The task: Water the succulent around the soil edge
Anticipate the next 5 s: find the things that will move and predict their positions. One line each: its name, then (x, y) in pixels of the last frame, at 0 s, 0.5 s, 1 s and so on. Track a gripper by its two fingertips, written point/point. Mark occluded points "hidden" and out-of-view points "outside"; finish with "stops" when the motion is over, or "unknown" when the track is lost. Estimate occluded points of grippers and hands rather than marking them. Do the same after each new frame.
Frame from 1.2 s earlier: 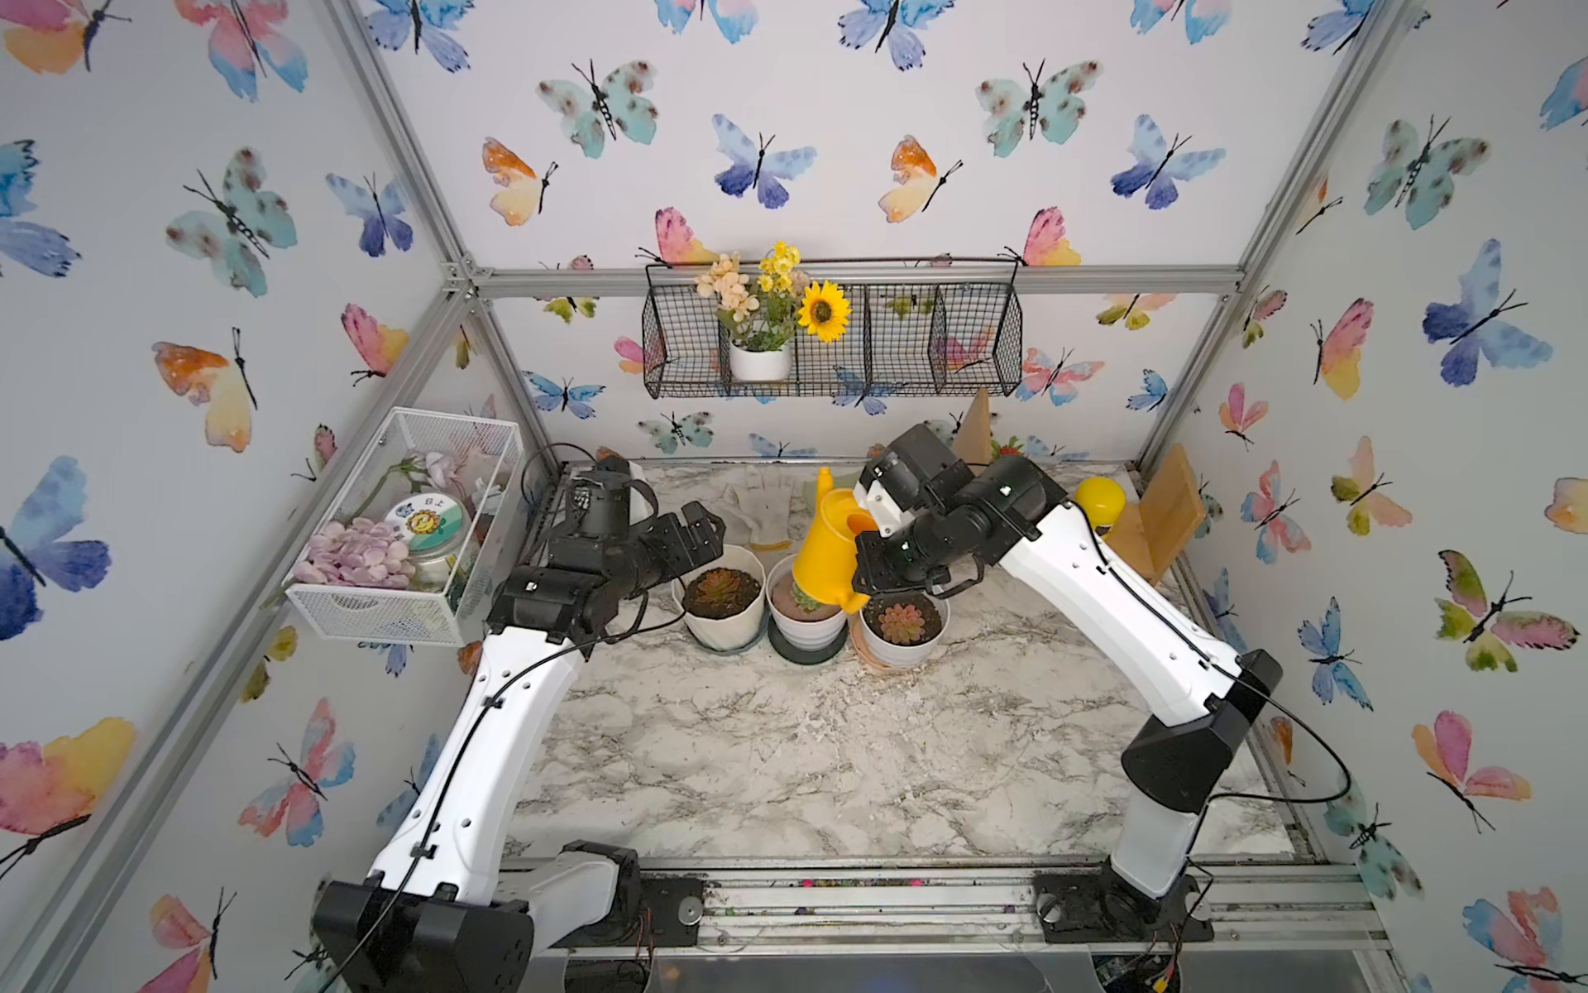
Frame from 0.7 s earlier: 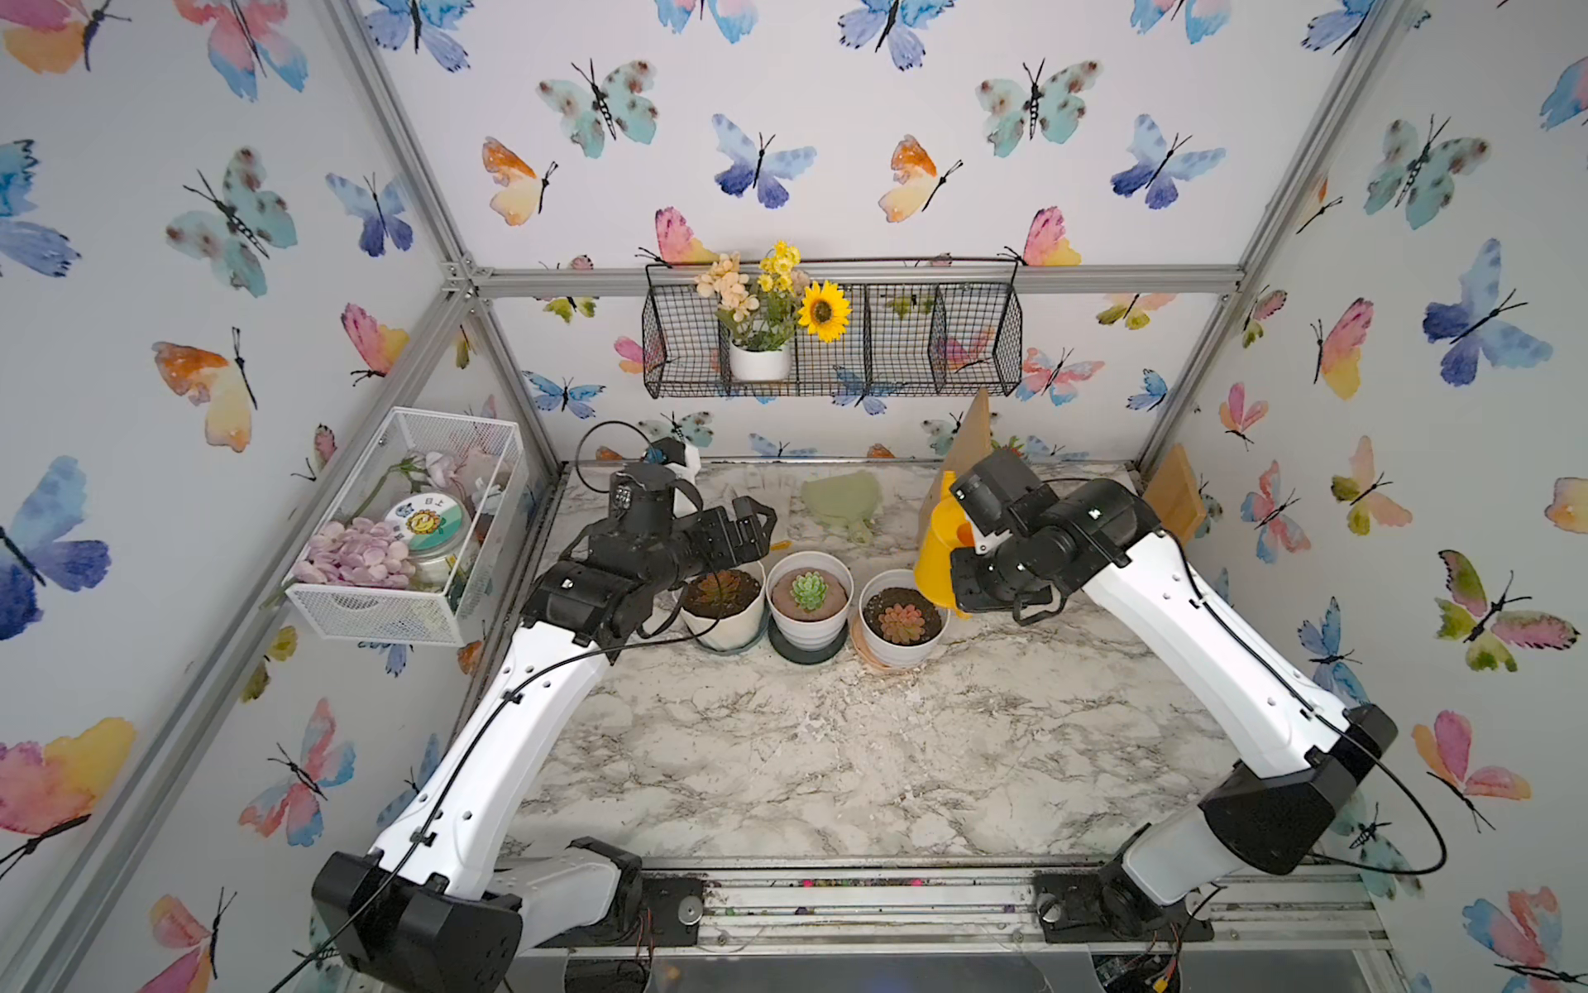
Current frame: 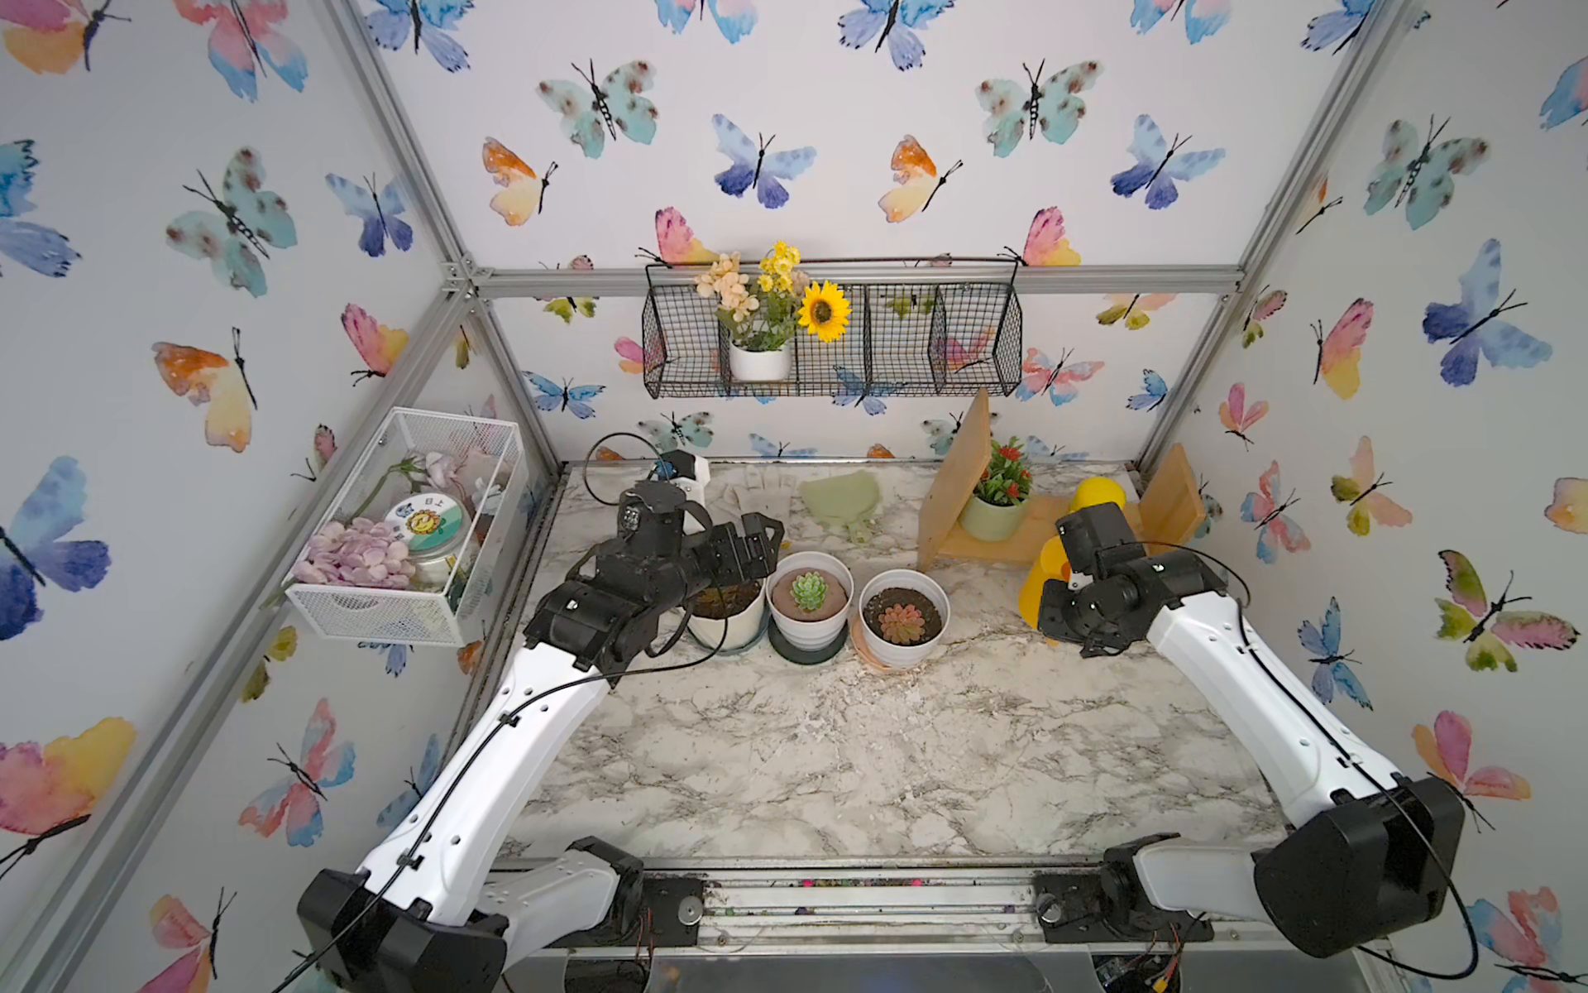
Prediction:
yellow watering can: (1055, 583) (1042, 609) (1037, 638) (1035, 638) (1035, 638) (1035, 638) (1032, 637) (1022, 631) (1014, 625) stops
robot's left gripper: (717, 539)/(781, 528) (706, 555)/(771, 543) (701, 572)/(765, 562) (682, 587)/(749, 580) (663, 583)/(733, 588) (619, 615)/(688, 616) (589, 622)/(655, 616) (583, 620)/(649, 613) (584, 621)/(649, 614) (585, 611)/(649, 604) (574, 619)/(639, 607)
robot's right gripper: (1057, 617)/(1068, 620) (1039, 642)/(1049, 645) (1029, 661)/(1047, 668) (1015, 649)/(1075, 674) (1086, 572)/(1155, 605) (1118, 594)/(1186, 625) (1094, 602)/(1160, 624) (1081, 601)/(1146, 620) (1067, 594)/(1129, 609) (1059, 593)/(1121, 605) (1051, 593)/(1113, 602)

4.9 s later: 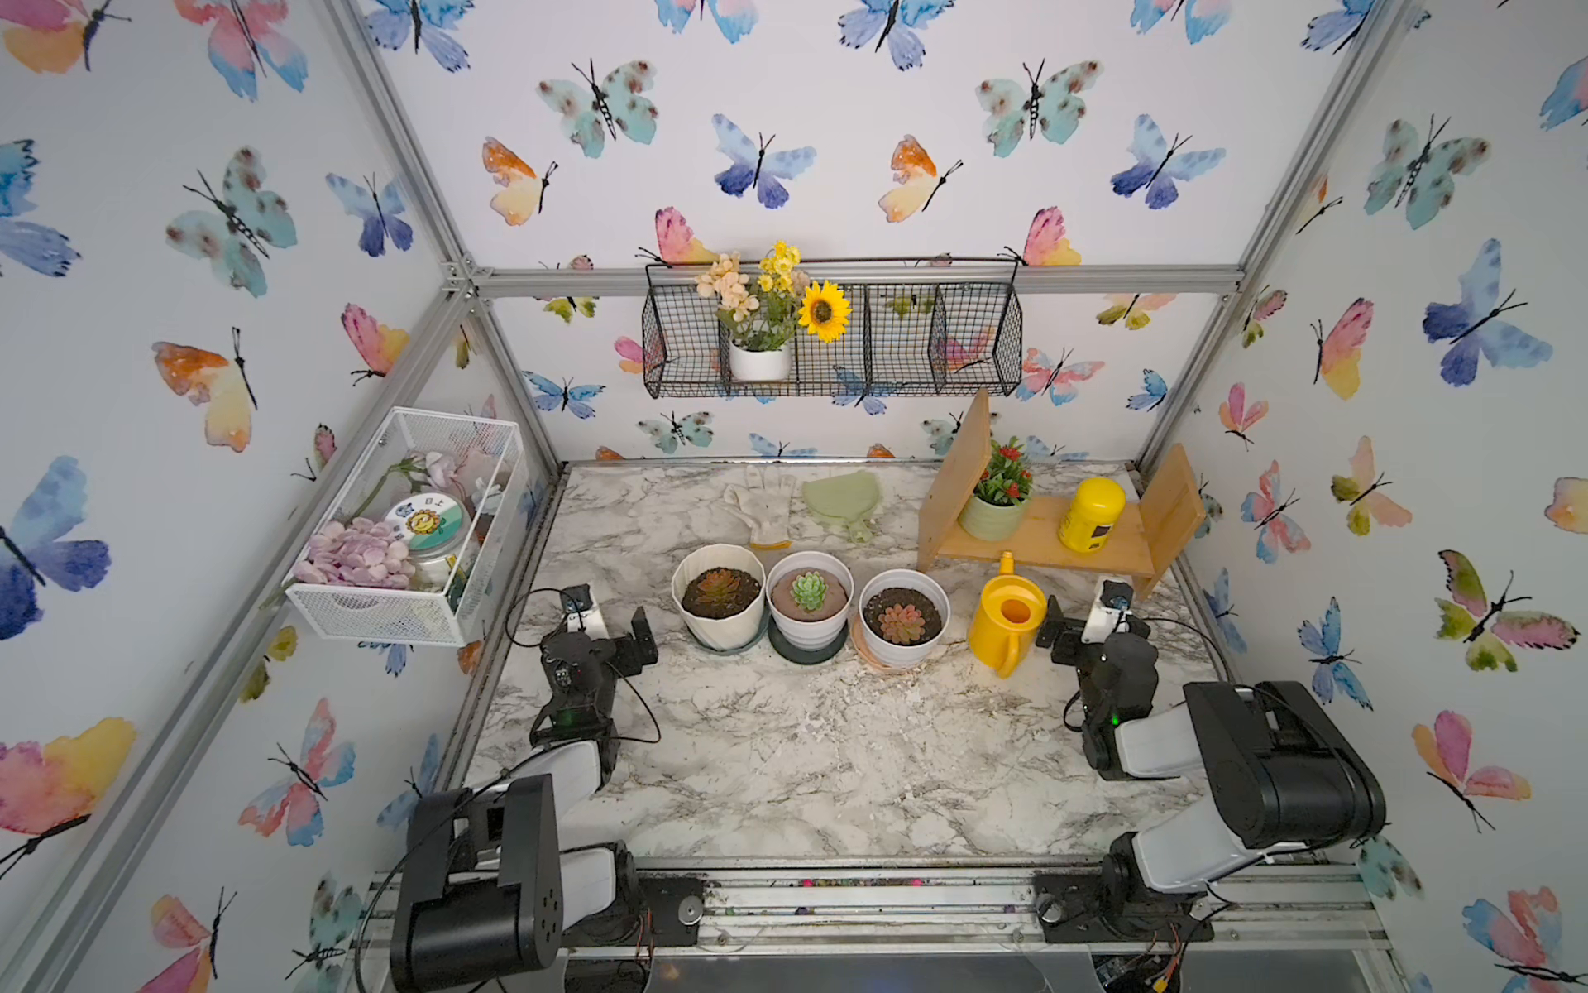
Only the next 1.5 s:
robot's left gripper: (575, 622)/(640, 610) (580, 630)/(643, 614) (614, 615)/(677, 611) (613, 615)/(676, 611)

